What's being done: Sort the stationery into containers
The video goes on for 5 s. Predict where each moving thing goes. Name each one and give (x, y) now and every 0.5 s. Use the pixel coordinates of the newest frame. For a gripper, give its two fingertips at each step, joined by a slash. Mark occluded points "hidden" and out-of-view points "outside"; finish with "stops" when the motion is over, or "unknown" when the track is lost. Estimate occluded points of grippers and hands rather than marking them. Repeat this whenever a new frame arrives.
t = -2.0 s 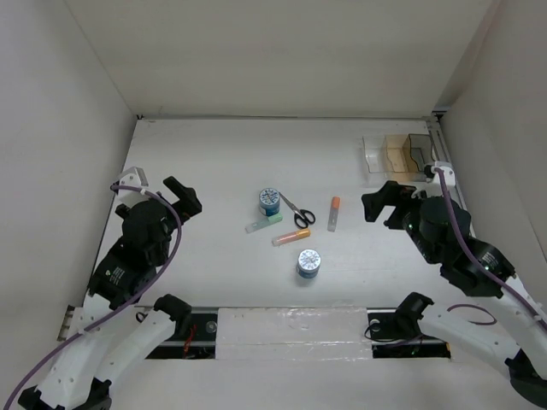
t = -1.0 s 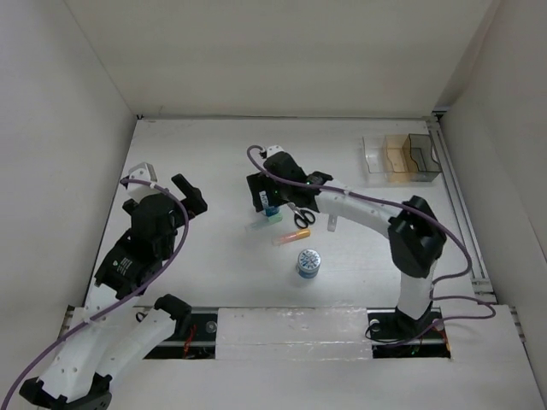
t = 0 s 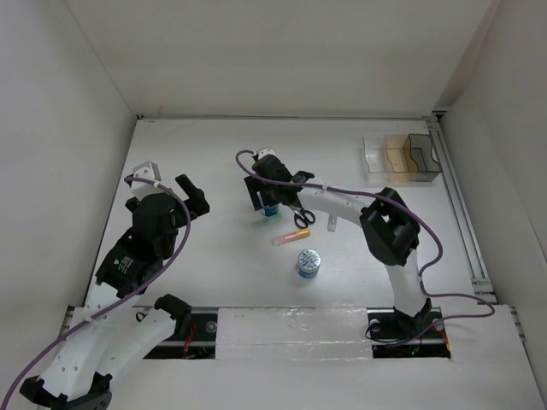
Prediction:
blue jar with patterned lid: (269, 202) (270, 202) (314, 146) (402, 118) (393, 136) (403, 135) (401, 140) (399, 148) stops
robot's left gripper: (168, 204)/(201, 190) (168, 204)/(201, 190) (165, 204)/(197, 190) (165, 204)/(198, 190) (169, 202)/(202, 190) (171, 202)/(203, 190) (171, 201)/(204, 189) (171, 201)/(204, 189) (172, 202)/(205, 190) (173, 202)/(205, 191) (181, 204)/(214, 192)
robot's right gripper: (257, 202)/(278, 194) (259, 200)/(277, 193) (317, 121)/(337, 122) (393, 106)/(411, 116) (392, 129)/(408, 139) (401, 125)/(417, 135) (399, 129)/(415, 139) (396, 138)/(411, 147) (392, 137)/(413, 150) (387, 133)/(408, 145) (328, 142)/(356, 147)

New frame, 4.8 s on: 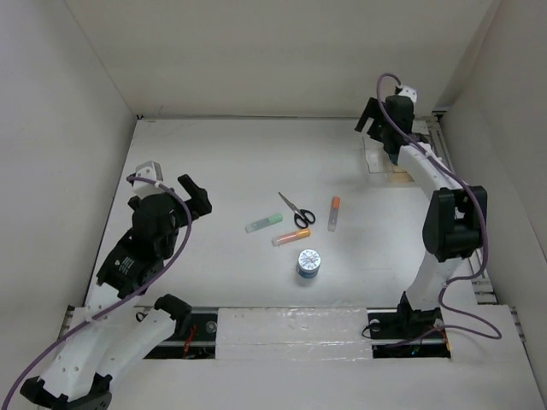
blue jar with patterned lid: (309, 263) (309, 263) (309, 263) (309, 263) (309, 263) (313, 229) (337, 189) (378, 159) (396, 152) (404, 153) (406, 154)
robot's left gripper: (172, 203)/(204, 190) (182, 210)/(215, 199) (163, 209)/(195, 192) (163, 210)/(194, 192) (163, 210)/(194, 192) (162, 210)/(193, 192) (158, 211)/(189, 191) (158, 210)/(190, 192) (161, 210)/(192, 192) (164, 208)/(196, 191) (165, 207)/(197, 191)
robot's right gripper: (359, 123)/(384, 133) (298, 210)/(328, 206) (298, 260)/(327, 252) (293, 263)/(321, 255) (296, 262)/(317, 255) (297, 250)/(317, 244) (338, 172)/(359, 175) (369, 149)/(388, 156) (399, 140)/(416, 150) (402, 144)/(419, 154) (402, 145)/(419, 155)

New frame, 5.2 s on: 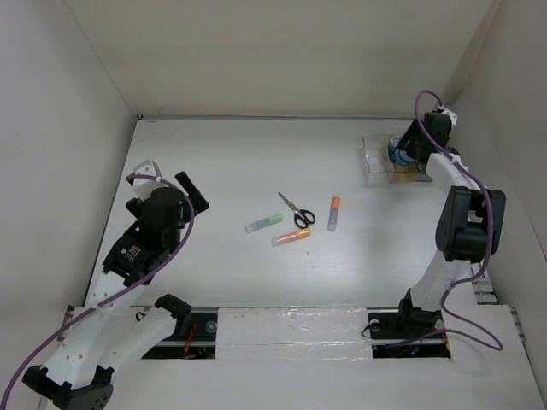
black-handled scissors: (299, 213) (299, 213) (299, 213) (299, 213) (299, 213) (299, 213) (299, 213) (299, 211) (299, 207) (339, 156) (400, 141)
robot's right gripper: (402, 144)/(419, 154) (400, 151)/(417, 161) (389, 141)/(414, 153) (340, 135)/(368, 140) (312, 191)/(329, 188) (310, 210)/(318, 208) (310, 215)/(318, 212) (311, 216)/(316, 214) (312, 212)/(312, 212) (345, 168)/(345, 168) (411, 154)/(411, 154)

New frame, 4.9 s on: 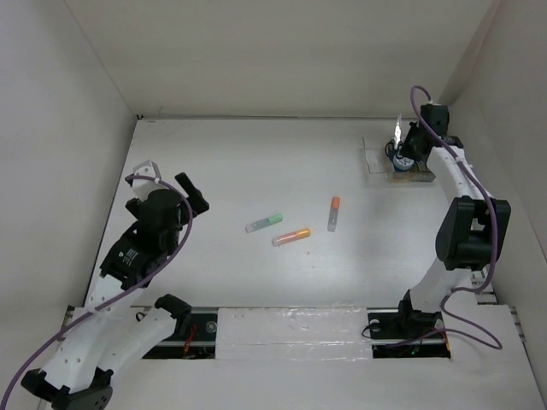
black-handled scissors: (396, 140) (419, 143) (430, 152) (428, 153) (426, 154) hidden hidden hidden hidden hidden hidden
robot's right gripper: (404, 153)/(404, 153) (430, 154)/(430, 154) (441, 161)/(441, 161) (447, 161)/(447, 161) (441, 159)/(441, 159) (440, 160)/(440, 160) (435, 165)/(435, 165) (435, 165)/(435, 165) (435, 164)/(435, 164) (432, 163)/(434, 163) (424, 163)/(437, 163)

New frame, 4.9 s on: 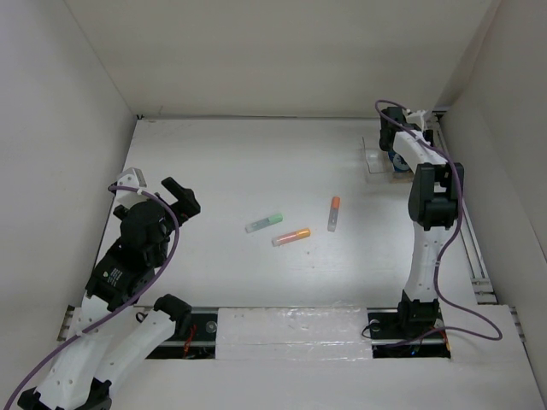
robot's right gripper: (425, 163)/(437, 163) (427, 165)/(440, 166) (430, 169)/(437, 170) (431, 165)/(441, 168) (428, 151)/(441, 159) (440, 134)/(452, 143) (436, 147)/(447, 154) (439, 146)/(444, 149) (435, 149)/(442, 154) stops

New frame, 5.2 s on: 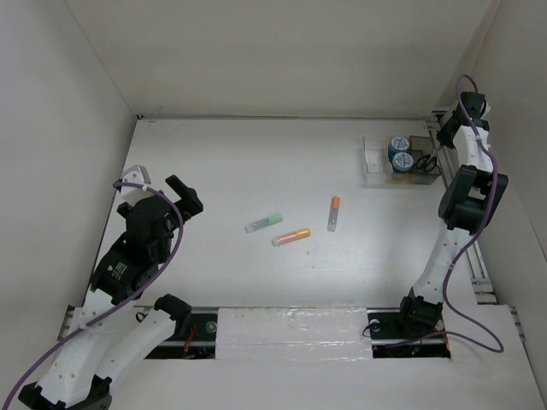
black-handled scissors: (429, 159) (428, 153) (426, 147) (427, 149) (428, 153) hidden hidden hidden hidden hidden hidden
robot's right gripper: (443, 142)/(445, 143) (452, 137)/(453, 138) (439, 124)/(441, 124) (442, 126)/(444, 126) (443, 132)/(444, 133) (437, 137)/(438, 137) (437, 143)/(438, 144) (435, 142)/(437, 142) (430, 146)/(432, 146) (430, 146)/(431, 146) (424, 148)/(432, 148)

